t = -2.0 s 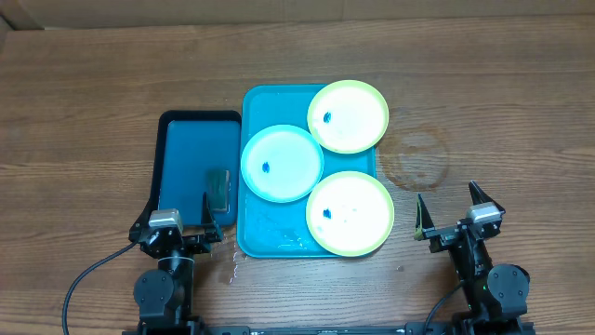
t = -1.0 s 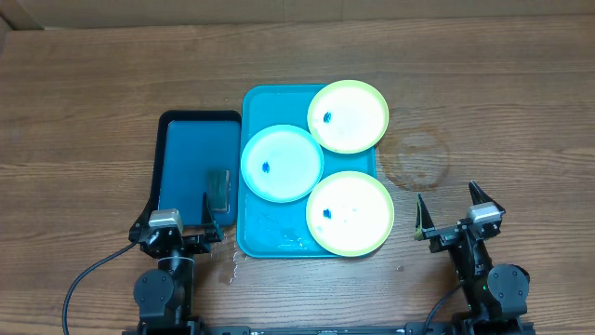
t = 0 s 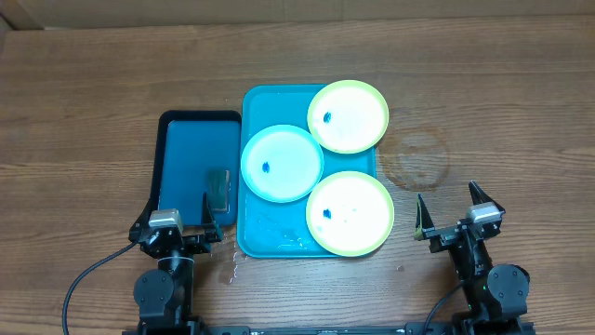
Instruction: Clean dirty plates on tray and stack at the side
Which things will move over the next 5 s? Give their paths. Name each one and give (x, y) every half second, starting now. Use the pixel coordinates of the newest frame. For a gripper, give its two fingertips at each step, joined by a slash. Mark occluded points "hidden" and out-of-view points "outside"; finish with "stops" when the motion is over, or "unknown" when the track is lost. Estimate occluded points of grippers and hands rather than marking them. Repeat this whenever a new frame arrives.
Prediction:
robot's left gripper: (154, 200)/(204, 195) (154, 200)/(204, 195) (154, 200)/(204, 195) (154, 200)/(204, 195) (154, 200)/(204, 195) (154, 200)/(204, 195) (162, 199)/(210, 195) (180, 193)/(228, 200) (149, 177)/(208, 183) (168, 180)/(220, 174) (195, 186)/(217, 181)
robot's right gripper: (418, 195)/(469, 183) (418, 195)/(469, 183) (418, 195)/(469, 183) (418, 195)/(469, 183) (418, 195)/(469, 183) (418, 195)/(469, 183) (419, 195)/(469, 183) (426, 193)/(478, 183) (440, 175)/(498, 160) (411, 166)/(460, 162) (398, 183)/(415, 185)

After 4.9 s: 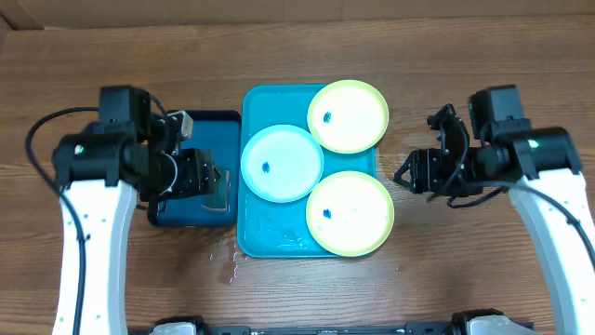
robot's left gripper: (191, 186)/(220, 179) (194, 186)/(217, 180) (192, 184)/(216, 179) (190, 185)/(214, 180) (185, 185)/(210, 179) (180, 182)/(205, 175) (180, 177)/(204, 170) (179, 175)/(203, 168) (179, 175)/(203, 168) (180, 178)/(204, 172) (182, 180)/(205, 173)
robot's right gripper: (398, 182)/(418, 183) (398, 185)/(417, 189) (367, 175)/(385, 177) (331, 162)/(351, 163) (328, 156)/(355, 157) (321, 157)/(364, 159) (330, 151)/(344, 153) (332, 147)/(344, 148) (337, 129)/(348, 132) (324, 155)/(335, 156) (320, 160)/(330, 160)

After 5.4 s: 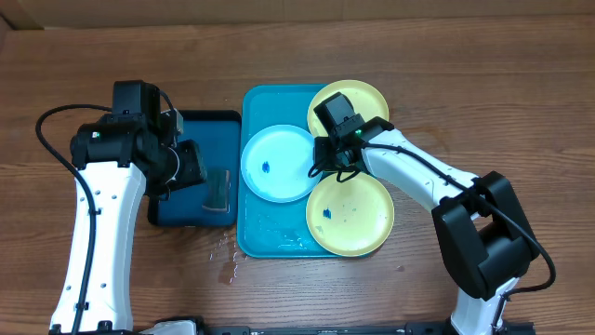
dark green sponge: (218, 190) (218, 190) (218, 190) (218, 190) (218, 190) (218, 190) (218, 190) (218, 190) (216, 191) (206, 177) (198, 164)
robot's left gripper: (182, 180)/(205, 173) (182, 179)/(205, 172) (186, 179)/(204, 173) (211, 183)/(229, 181) (212, 191)/(226, 190) (210, 189)/(223, 188) (211, 193)/(222, 192) (211, 194)/(221, 193) (214, 196)/(217, 196) (202, 179)/(202, 179) (200, 166)/(200, 166)

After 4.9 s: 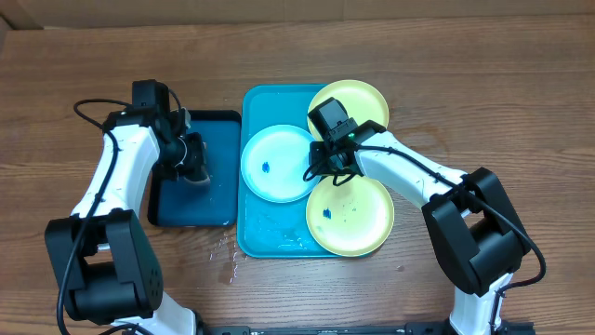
dark green sponge: (196, 165) (201, 164) (202, 166) (207, 172) (213, 181) stops
robot's left gripper: (198, 166)/(198, 166) (200, 166)/(201, 166) (200, 165)/(201, 165) (214, 178)/(214, 178) (215, 185)/(216, 185) (212, 184)/(219, 183) (212, 184)/(220, 183) (210, 182)/(219, 180) (209, 184)/(218, 182) (211, 184)/(216, 183) (212, 187)/(212, 187)

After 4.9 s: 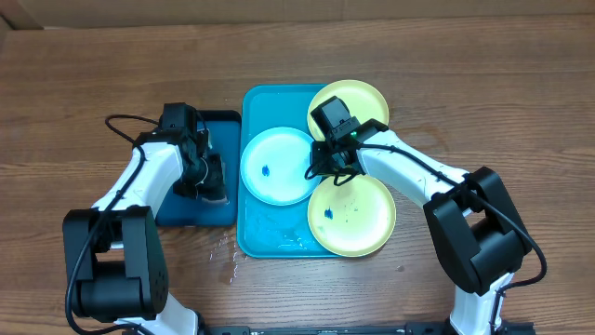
dark green sponge: (215, 182) (207, 161) (201, 149) (200, 150) (201, 141) (217, 135) (253, 144) (266, 155) (266, 162) (267, 167) (277, 167)
robot's left gripper: (213, 186)/(213, 186) (198, 145)/(199, 145) (197, 148)/(197, 148) (194, 149)/(194, 149) (196, 154)/(196, 154) (219, 122)/(219, 122) (262, 151)/(262, 151) (263, 156)/(263, 156) (262, 164)/(262, 164) (264, 172)/(264, 172) (278, 171)/(279, 171)

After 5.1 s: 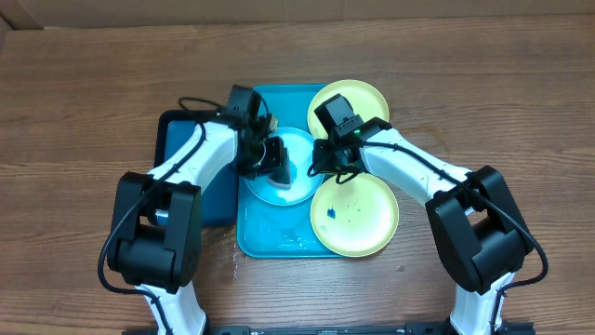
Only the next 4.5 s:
dark green sponge: (280, 167) (273, 146) (276, 150) (280, 154) (283, 157) (286, 164) (289, 172) (282, 165) (271, 155) (274, 167)
robot's left gripper: (283, 166)/(283, 166) (271, 149)/(271, 149) (266, 169)/(266, 169) (284, 172)/(284, 172) (280, 159)/(280, 159) (276, 171)/(276, 171) (287, 175)/(287, 175) (290, 156)/(290, 156) (273, 159)/(273, 159) (275, 173)/(275, 173)

